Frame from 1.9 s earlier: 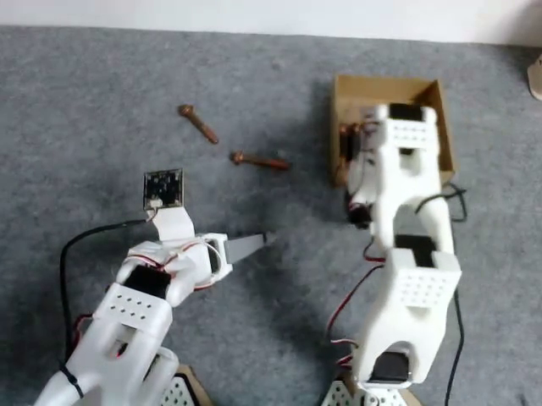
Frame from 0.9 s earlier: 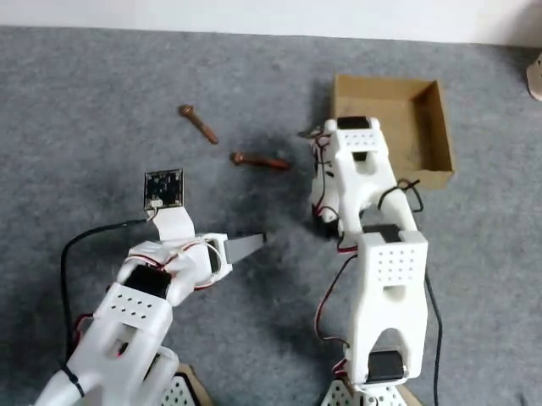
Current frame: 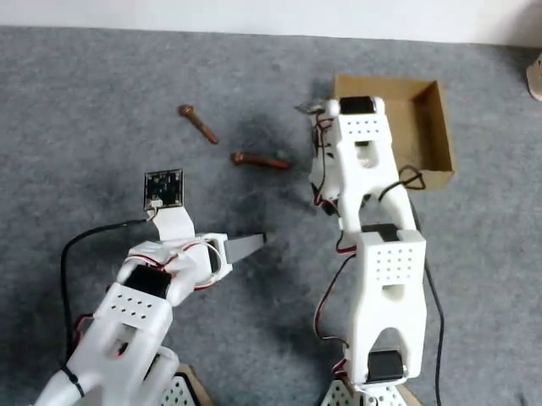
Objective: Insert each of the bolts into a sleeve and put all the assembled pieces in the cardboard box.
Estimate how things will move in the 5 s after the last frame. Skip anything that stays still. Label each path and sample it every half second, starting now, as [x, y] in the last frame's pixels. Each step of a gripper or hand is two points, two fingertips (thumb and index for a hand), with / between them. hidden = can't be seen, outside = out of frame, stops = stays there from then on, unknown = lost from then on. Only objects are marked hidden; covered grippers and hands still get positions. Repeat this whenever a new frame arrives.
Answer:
copper bolt: [198, 124] [198, 124] [198, 124] [198, 124] [198, 124] [198, 124] [198, 124] [198, 124] [198, 124] [198, 126] [187, 138]
left gripper: [202, 244]/[274, 237] [202, 244]/[274, 237] [202, 244]/[274, 237] [191, 228]/[268, 206] [191, 200]/[262, 175] [183, 172]/[243, 144] [174, 143]/[224, 113] [175, 133]/[203, 110] [178, 130]/[198, 112] [184, 127]/[196, 117] [177, 137]/[186, 129]
right gripper: [329, 203]/[351, 198] [333, 204]/[354, 199] [337, 205]/[356, 200] [345, 211]/[361, 207] [371, 210]/[387, 207] [386, 232]/[402, 230] [402, 254]/[418, 253] [399, 262]/[415, 259] [398, 266]/[414, 263] [393, 268]/[409, 265] [393, 263]/[410, 261]
human hand: outside outside outside outside outside outside outside [98, 394]/[56, 393] [128, 402]/[91, 398] outside outside

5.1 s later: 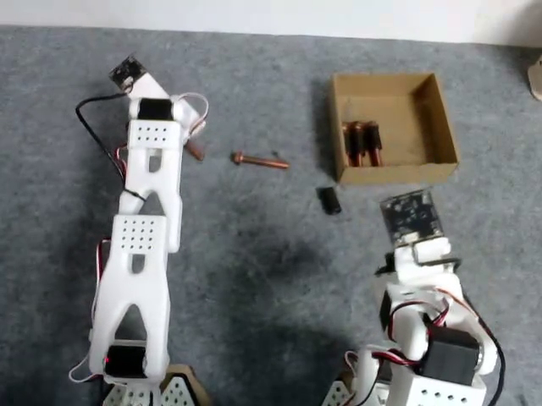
copper bolt: [185, 140] [181, 145] [172, 161] [176, 175] [207, 183] [243, 172] [272, 164] [270, 170] [268, 168] [277, 181] [280, 186]
black sleeve: hidden [362, 218] [313, 226] [288, 233] [283, 236] [281, 230] [279, 225] [279, 225] [279, 225] [279, 225] hidden
left gripper: [175, 140]/[184, 132] [173, 140]/[182, 134] [164, 154]/[174, 150] [168, 166]/[181, 163] [199, 171]/[213, 170] [235, 160]/[250, 159] [264, 153]/[279, 151] [261, 160]/[277, 157] [259, 159]/[275, 155] [270, 173]/[286, 171] [274, 177]/[290, 176]
right gripper: [394, 262]/[410, 260] [352, 223]/[370, 220] [305, 230]/[322, 224] [279, 238]/[296, 231] [274, 240]/[291, 233] [271, 231]/[289, 224] [269, 225]/[287, 217] stops

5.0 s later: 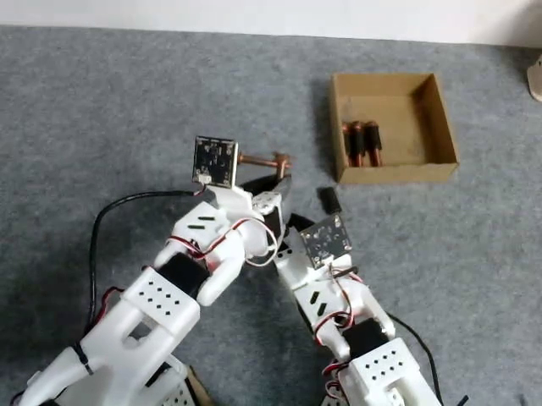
copper bolt: [280, 186] [282, 175] [280, 180] [286, 189] [291, 197] [298, 204] [312, 203] [327, 201] [343, 193] [368, 156] [388, 131]
black sleeve: hidden hidden hidden hidden hidden hidden hidden hidden [343, 189] [369, 151] [389, 126]
left gripper: [274, 177]/[290, 176] [276, 165]/[292, 165] [275, 169]/[290, 170] [280, 177]/[296, 178] [286, 184]/[301, 185] [283, 194]/[301, 194] [252, 210]/[282, 208] [221, 226]/[263, 223] [196, 239]/[247, 234] stops
right gripper: [272, 225]/[290, 217] [271, 225]/[289, 217] [271, 225]/[289, 217] [278, 221]/[296, 214] [286, 217]/[303, 211] [294, 213]/[311, 208] [306, 206]/[324, 202] [318, 200]/[337, 197] [333, 188]/[352, 185] [360, 153]/[378, 152] [381, 129]/[398, 129]

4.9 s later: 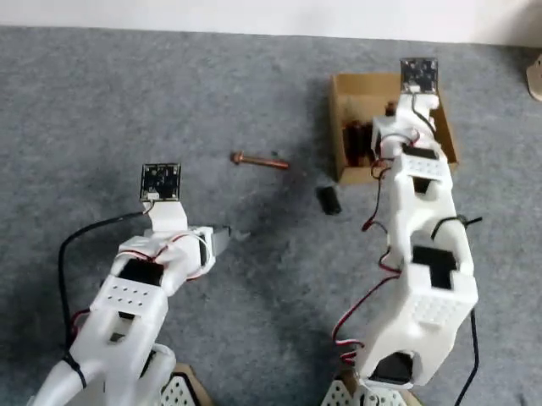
copper bolt: [389, 127] [387, 147] hidden hidden hidden [387, 147] stops
copper bolt: [260, 161] [260, 161] [260, 161] [260, 161] [260, 161] [260, 161] [260, 161] [260, 161] [260, 161] [260, 161] [252, 168]
black sleeve: [390, 121] [387, 145] hidden hidden hidden [387, 145] stops
left gripper: [196, 239]/[247, 234] [196, 239]/[247, 234] [196, 239]/[247, 234] [196, 235]/[247, 228] [195, 231]/[247, 223] [188, 220]/[241, 204] [179, 209]/[229, 181] [180, 205]/[229, 161] [206, 186]/[232, 148] [239, 170]/[247, 150] [239, 174]/[242, 159]
right gripper: [381, 125]/[398, 125] [379, 145]/[399, 145] [351, 169]/[373, 166] [341, 182]/[362, 177] [331, 194]/[352, 188] [323, 205]/[341, 198] [311, 223]/[327, 217] [303, 236]/[318, 229] [318, 225]/[333, 219] [321, 220]/[336, 215] [321, 219]/[336, 214]

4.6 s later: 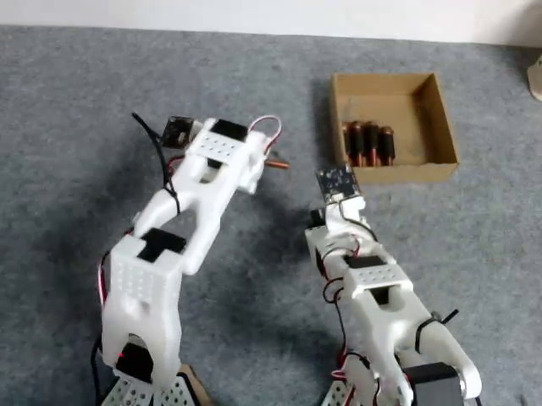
copper bolt: [260, 161] [250, 170] [239, 179] [229, 189] [219, 194] [215, 173] [228, 150] [255, 157] [254, 169] [259, 181] [266, 193]
black sleeve: hidden hidden hidden hidden [307, 215] [292, 213] [273, 210] [272, 213] stops
left gripper: [246, 167]/[251, 151] [237, 176]/[240, 161] [227, 184]/[230, 172] [217, 192]/[220, 181] [204, 192]/[210, 182] [201, 168]/[210, 159] [215, 140]/[227, 133] [240, 143]/[257, 136] [239, 153]/[257, 146] [240, 165]/[263, 160] [242, 177]/[273, 174]
right gripper: [321, 219]/[336, 214] [321, 219]/[336, 214] [321, 219]/[336, 214] [317, 220]/[333, 215] [300, 222]/[317, 216] [283, 220]/[301, 214] [265, 216]/[283, 207] [263, 218]/[281, 210] stops

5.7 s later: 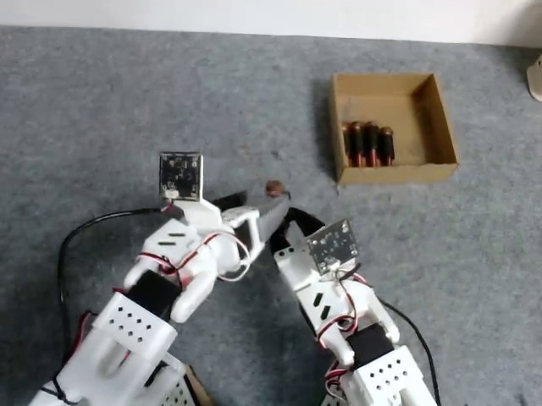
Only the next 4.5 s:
copper bolt: [277, 210] [312, 202] [345, 196] [370, 185] [394, 151] [408, 120] hidden hidden [400, 145] [400, 145]
black sleeve: [278, 214] [313, 203] [345, 193] [370, 183] [395, 146] [409, 115] hidden hidden [400, 140] [400, 140]
left gripper: [246, 195]/[288, 195] [221, 217]/[281, 213] [201, 234]/[276, 226] [201, 234]/[277, 225] [200, 236]/[275, 226] [198, 237]/[273, 225] [198, 237]/[273, 225] [198, 237]/[272, 225] [201, 242]/[254, 235] [199, 227]/[219, 224]
right gripper: [270, 218]/[289, 211] [304, 204]/[323, 199] [335, 193]/[355, 190] [360, 184]/[380, 181] [385, 151]/[404, 150] [398, 125]/[417, 126] [395, 134]/[414, 136] [391, 147]/[412, 148] [383, 203]/[403, 203] [369, 247]/[386, 247]

